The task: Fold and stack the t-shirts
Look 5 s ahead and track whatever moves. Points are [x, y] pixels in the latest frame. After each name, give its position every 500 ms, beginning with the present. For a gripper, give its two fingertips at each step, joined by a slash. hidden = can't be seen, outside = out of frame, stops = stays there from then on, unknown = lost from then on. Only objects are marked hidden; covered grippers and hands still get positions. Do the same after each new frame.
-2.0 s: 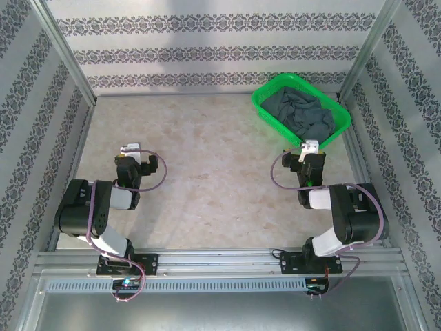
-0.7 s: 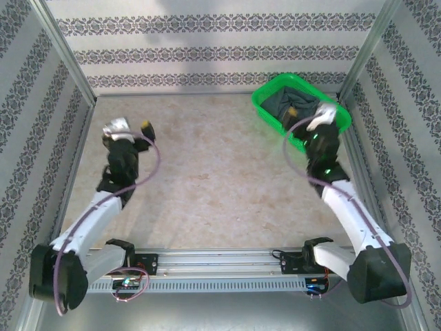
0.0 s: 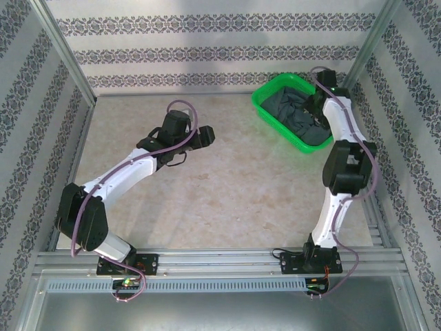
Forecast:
dark grey t-shirt: [298, 114] [298, 109] [289, 111] [245, 142] [209, 168] [208, 168] [207, 167] [203, 159] [195, 141] [193, 141] [193, 153]
robot's left gripper: [192, 139]/[210, 134] [196, 143]/[210, 140] [185, 140]/[197, 137] [158, 143]/[172, 138] [141, 165]/[157, 159] [179, 188]/[195, 183] [209, 191]/[212, 190] [181, 149]/[181, 149] [117, 100]/[117, 100] [92, 97]/[92, 97] [100, 104]/[100, 104]
robot's right gripper: [308, 111]/[324, 124] [305, 132]/[309, 135] [319, 58]/[319, 59] [250, 39]/[251, 39] [196, 150]/[210, 148] [254, 191]/[266, 196] [254, 201]/[264, 207] [252, 171]/[252, 171] [271, 98]/[271, 98] [293, 97]/[293, 97] [279, 110]/[279, 110]

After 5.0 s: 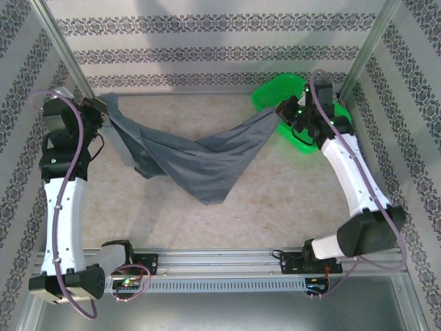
dark grey t-shirt: [193, 153] [194, 157] [194, 160] [188, 159] [182, 158] [185, 161] [197, 168] [196, 165] [196, 165] [196, 165] [195, 161]
green plastic basket: [301, 112] [301, 112] [301, 112] [301, 112] [301, 112] [301, 112] [301, 112] [307, 112] [319, 112] stops
robot's left gripper: [100, 103]/[100, 103] [117, 131]/[117, 130] [121, 150]/[121, 150] [119, 167]/[120, 166] [79, 151]/[79, 151] [83, 108]/[83, 107] [102, 111]/[114, 96] [126, 172]/[132, 163] [130, 213]/[137, 203] [126, 214]/[132, 205] [125, 200]/[125, 200]
robot's right gripper: [279, 109]/[279, 109] [235, 167]/[249, 168] [204, 207]/[217, 197] [212, 185]/[212, 185] [252, 130]/[252, 130] [269, 75]/[269, 75] [237, 88]/[248, 91] [251, 115]/[257, 118] [257, 107]/[264, 111] [253, 156]/[260, 159] [257, 157]/[262, 159]

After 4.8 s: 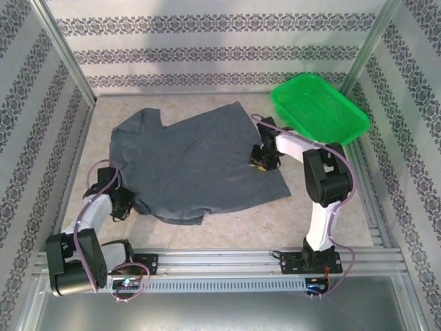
dark grey t-shirt: [196, 165] [194, 155] [192, 153] [192, 152] [192, 152] [192, 152] [192, 152] [192, 153] [192, 153] [194, 158] [196, 164]
robot's left gripper: [131, 205]/[131, 205] [109, 182]/[109, 181] [113, 167]/[114, 164] [129, 186]/[133, 180] [143, 212]/[148, 204] [148, 200]/[153, 194] [151, 197]/[158, 195] [152, 200]/[163, 199] [161, 194]/[161, 194] [163, 206]/[163, 206] [176, 217]/[180, 216]
robot's right gripper: [254, 165]/[260, 167] [256, 146]/[261, 148] [250, 140]/[259, 141] [222, 171]/[230, 171] [222, 168]/[230, 168] [223, 169]/[231, 169] [225, 166]/[233, 167] [226, 165]/[234, 166] [228, 163]/[236, 164] [219, 161]/[226, 163] [235, 151]/[240, 152]

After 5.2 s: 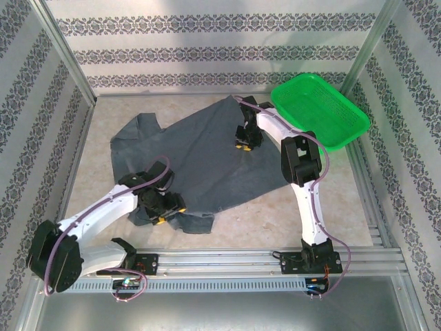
robot's left gripper: [166, 219]/[182, 210] [140, 230]/[151, 214] [139, 190]/[139, 190] [151, 158]/[151, 158] [143, 169]/[153, 161] [154, 180]/[160, 175] [156, 177]/[161, 172] [160, 182]/[165, 177] [161, 178]/[166, 174] [162, 177]/[162, 177] [133, 186]/[133, 186]
robot's right gripper: [240, 147]/[244, 149] [240, 148]/[245, 150] [241, 148]/[246, 150] [244, 141]/[248, 142] [242, 139]/[249, 140] [228, 145]/[236, 148] [231, 146]/[238, 149] [232, 145]/[239, 148] [234, 148]/[241, 151] [250, 149]/[257, 152] [288, 169]/[295, 175]

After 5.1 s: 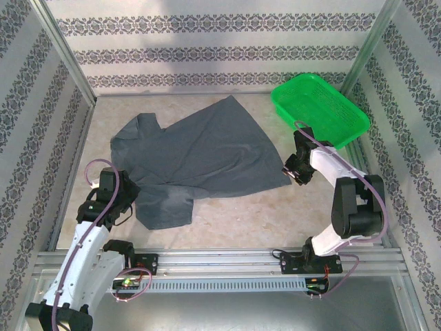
dark grey t-shirt: [195, 161] [195, 161] [194, 160] [204, 163] [216, 167] [210, 146] [180, 92] [191, 138] [196, 153] stops
robot's left gripper: [133, 189]/[133, 189] [133, 190]/[133, 190] [136, 185]/[136, 185] [113, 134]/[113, 134] [106, 131]/[106, 131] [123, 103]/[123, 103] [75, 46]/[75, 46] [118, 187]/[123, 175] [128, 198]/[133, 189] [141, 183]/[144, 176] [143, 167]/[147, 160]
robot's right gripper: [287, 174]/[295, 180] [281, 182]/[289, 188] [278, 165]/[279, 165] [297, 94]/[297, 94] [303, 100]/[304, 100] [262, 73]/[262, 74] [290, 41]/[291, 41] [280, 151]/[288, 160] [266, 159]/[273, 163] [258, 157]/[264, 160] [266, 166]/[273, 171]

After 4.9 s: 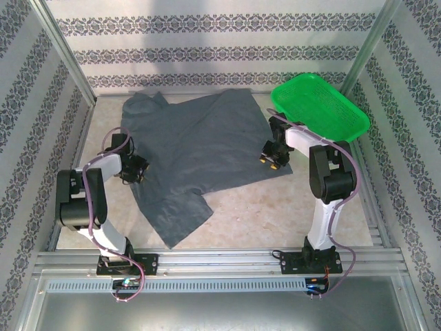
dark grey t-shirt: [196, 154] [196, 150] [196, 150] [196, 152] [196, 152] [196, 152] [197, 155] [198, 158] [199, 152] [200, 147] [201, 142]
robot's left gripper: [143, 177]/[146, 169] [137, 169]/[143, 159] [143, 218]/[153, 207] [150, 239]/[157, 229] [154, 228]/[154, 228] [148, 229]/[148, 229] [147, 228]/[147, 228] [143, 227]/[143, 227] [146, 192]/[146, 192] [138, 151]/[138, 150] [136, 140]/[136, 140]
robot's right gripper: [265, 162]/[271, 166] [266, 167]/[274, 172] [272, 158]/[281, 163] [272, 170]/[281, 175] [279, 172]/[288, 178] [284, 179]/[292, 186] [285, 177]/[286, 177] [290, 186]/[290, 187] [287, 179]/[288, 179] [281, 152]/[281, 152] [277, 143]/[277, 143]

